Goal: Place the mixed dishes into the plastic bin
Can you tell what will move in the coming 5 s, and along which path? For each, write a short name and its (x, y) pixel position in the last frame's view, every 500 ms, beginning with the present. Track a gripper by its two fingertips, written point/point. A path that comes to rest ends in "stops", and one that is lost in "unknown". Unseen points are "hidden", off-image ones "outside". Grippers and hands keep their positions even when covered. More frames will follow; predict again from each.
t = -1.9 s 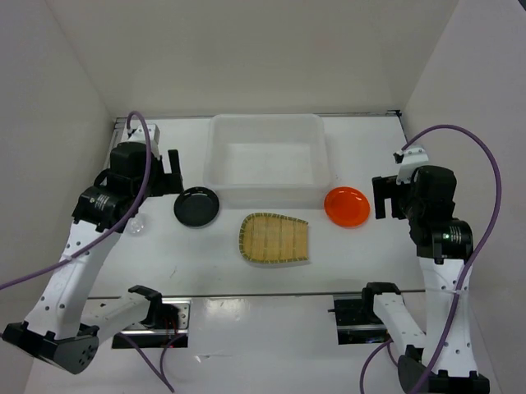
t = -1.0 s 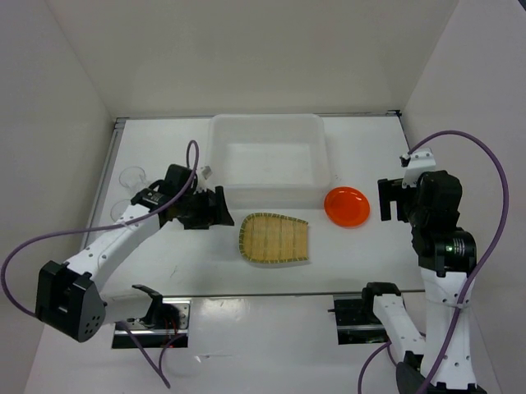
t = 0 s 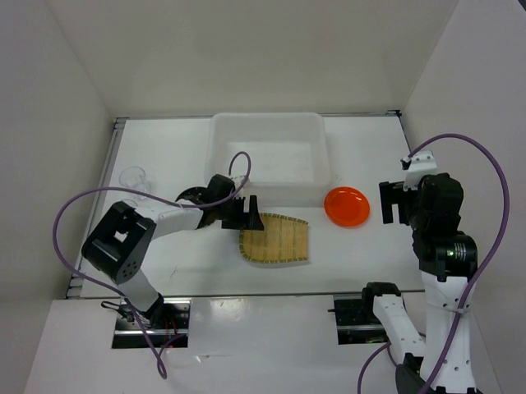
woven bamboo tray: (274, 238) (283, 244) (288, 253) (288, 258) (293, 212) (287, 152) (284, 156) (282, 159) stops
robot's left gripper: (245, 229)/(263, 229) (253, 233)/(264, 233) (262, 236)/(262, 236) (261, 240)/(261, 240) (273, 193)/(273, 193) (255, 134)/(255, 134) (250, 139)/(250, 139) (256, 144)/(257, 144) (246, 157)/(260, 147) (233, 129)/(242, 124) (223, 138)/(223, 138)
robot's right gripper: (390, 202)/(427, 197) (393, 203)/(431, 199) (397, 206)/(435, 202) (398, 212)/(436, 208) (397, 214)/(435, 211) (396, 214)/(434, 210) (397, 219)/(434, 215) (400, 220)/(438, 216) stops

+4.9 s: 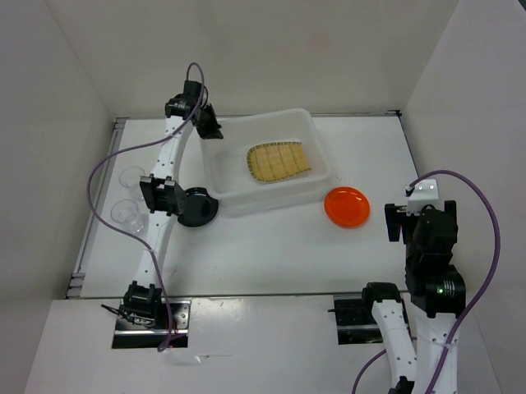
robot's left gripper: (223, 138)/(223, 138) (219, 135)/(221, 134) (235, 127)/(236, 126) (263, 133)/(267, 133) (245, 152)/(247, 151) (224, 168)/(226, 168) (216, 166)/(219, 165) (211, 169)/(213, 168) (206, 174)/(208, 173) (206, 177)/(209, 176) (205, 184)/(207, 183)
robot's right gripper: (402, 218)/(440, 217) (401, 218)/(439, 216) (405, 192)/(419, 190) (343, 158)/(353, 154) (304, 156)/(304, 156) (307, 164)/(307, 164) (316, 172)/(316, 172) (321, 177)/(321, 177) (321, 180)/(321, 180) (353, 159)/(381, 154) (382, 203)/(403, 206)

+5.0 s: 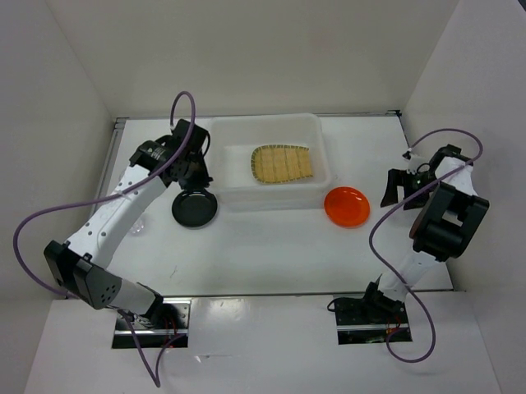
orange plate: (347, 206) (347, 206) (342, 208) (337, 209) (346, 229) (359, 186) (313, 141) (288, 148) (277, 162) (278, 167) (278, 167)
robot's left gripper: (205, 185)/(207, 185) (206, 188)/(208, 187) (205, 190)/(207, 189) (204, 191)/(208, 190) (202, 191)/(206, 190) (201, 190)/(206, 188) (197, 191)/(201, 189) (191, 203)/(195, 201) (185, 215)/(192, 212) (183, 227)/(191, 222) (165, 239)/(180, 220)
robot's right gripper: (381, 205)/(402, 208) (367, 213)/(384, 218) (352, 209)/(365, 215) (354, 215)/(354, 215) (364, 229)/(364, 229) (384, 188)/(384, 188) (336, 130)/(336, 130) (294, 149)/(294, 149) (280, 152)/(291, 144) (305, 111)/(325, 98) (333, 117)/(356, 101)

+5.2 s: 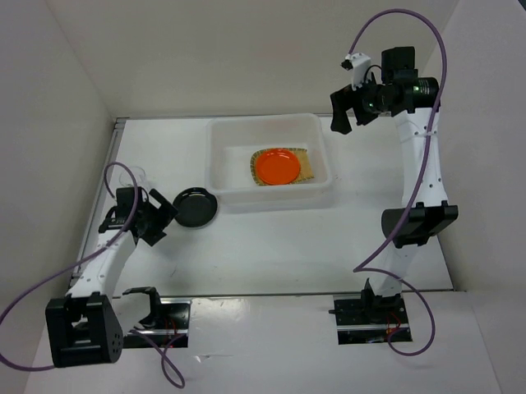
black plate: (195, 207) (195, 207) (196, 205) (196, 204) (173, 167) (202, 137) (268, 147) (279, 164) stops
robot's left gripper: (166, 232)/(181, 212) (172, 225)/(185, 206) (180, 216)/(186, 208) (183, 215)/(183, 215) (158, 185)/(158, 185) (186, 149)/(186, 149) (254, 149)/(254, 149) (261, 170)/(262, 169) (252, 152)/(272, 143) (135, 160)/(156, 141) (131, 209)/(152, 193)
robot's right gripper: (331, 128)/(354, 114) (334, 132)/(358, 116) (335, 134)/(359, 119) (334, 136)/(358, 121) (329, 146)/(351, 132) (333, 156)/(354, 143) (342, 160)/(365, 148) (348, 159)/(371, 146) (348, 158)/(370, 146) (340, 191)/(359, 182) (335, 212)/(353, 204)

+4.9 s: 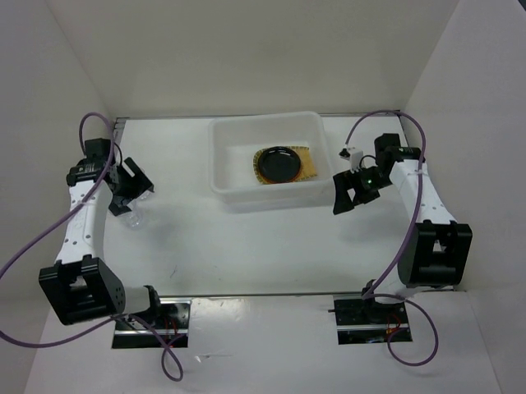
clear plastic cup: (126, 210) (125, 209) (118, 204) (118, 204) (118, 204) (118, 204) (114, 197) (160, 129) (227, 149) stops
robot's left gripper: (131, 208)/(152, 191) (130, 210)/(152, 196) (129, 207)/(150, 196) (115, 176)/(135, 166) (119, 191)/(138, 183) (123, 204)/(135, 199) (124, 191)/(124, 191) (167, 121)/(167, 121) (238, 148)/(238, 148) (239, 146)/(239, 146) (230, 117)/(248, 116)

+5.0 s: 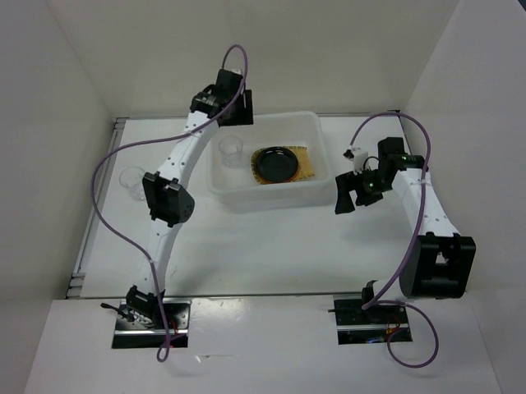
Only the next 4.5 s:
clear plastic cup: (135, 183) (135, 183) (135, 183) (137, 181) (143, 163) (203, 169) (238, 173) stops
robot's left gripper: (231, 122)/(250, 121) (113, 135)/(136, 123) (130, 171)/(151, 163) (148, 173)/(148, 173) (149, 144)/(149, 144) (231, 129)/(231, 129) (251, 172)/(251, 172) (245, 176)/(246, 176) (231, 151)/(256, 160) (213, 119)/(241, 123)

